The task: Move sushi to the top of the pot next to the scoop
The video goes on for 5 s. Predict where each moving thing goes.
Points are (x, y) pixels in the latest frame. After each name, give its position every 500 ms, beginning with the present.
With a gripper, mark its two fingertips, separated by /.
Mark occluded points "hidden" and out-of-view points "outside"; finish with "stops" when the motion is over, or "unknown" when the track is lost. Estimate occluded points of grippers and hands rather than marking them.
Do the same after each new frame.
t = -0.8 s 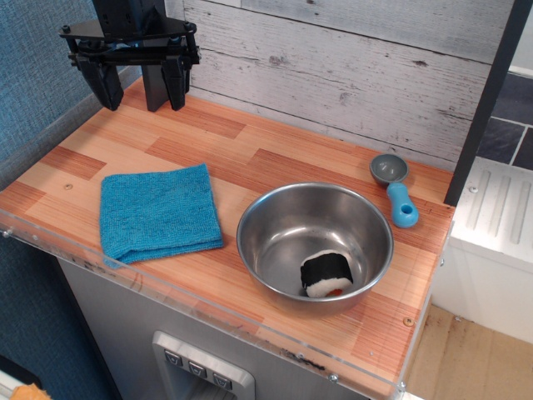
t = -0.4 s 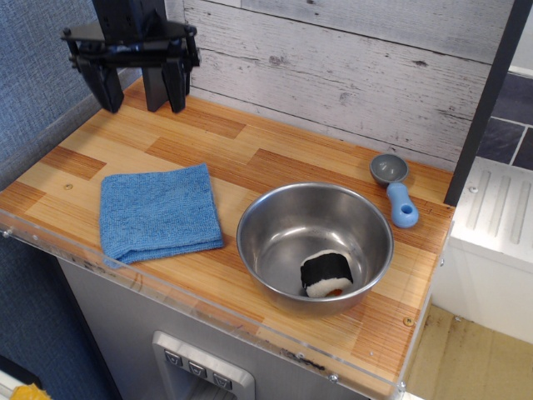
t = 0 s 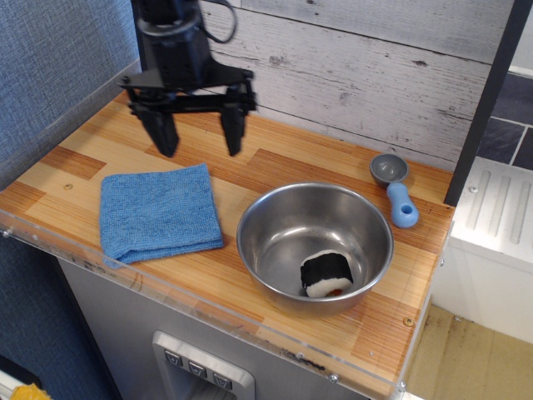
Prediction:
plush sushi roll: (326, 275) (326, 275) (326, 275) (326, 275) (324, 276) (321, 277) (310, 262) (305, 190) (310, 126) (316, 119) (325, 149)
black robot gripper: (168, 156)/(234, 154) (230, 176)/(301, 188) (273, 200)/(345, 223) (286, 233)/(354, 259) (294, 257)/(351, 280) (298, 276)/(344, 294) (286, 261)/(331, 276) (280, 189)/(327, 203) (287, 128)/(331, 139) (296, 121)/(336, 131) (306, 150)/(343, 161)

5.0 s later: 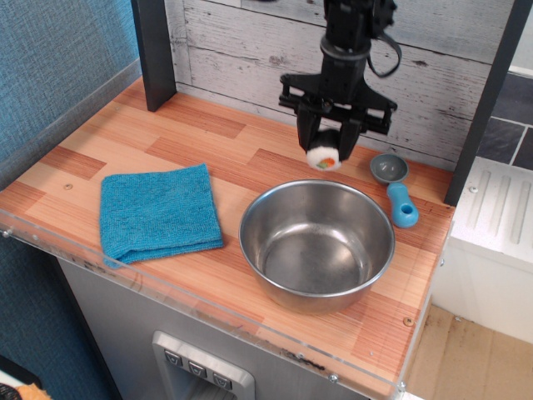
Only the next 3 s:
plush sushi roll: (325, 149) (330, 156) (331, 163) stops
black robot gripper: (306, 150)/(343, 161) (313, 158)/(348, 168) (308, 162)/(351, 175) (301, 161)/(352, 176) (296, 147)/(353, 164) (291, 119)/(354, 137) (286, 112)/(352, 132)

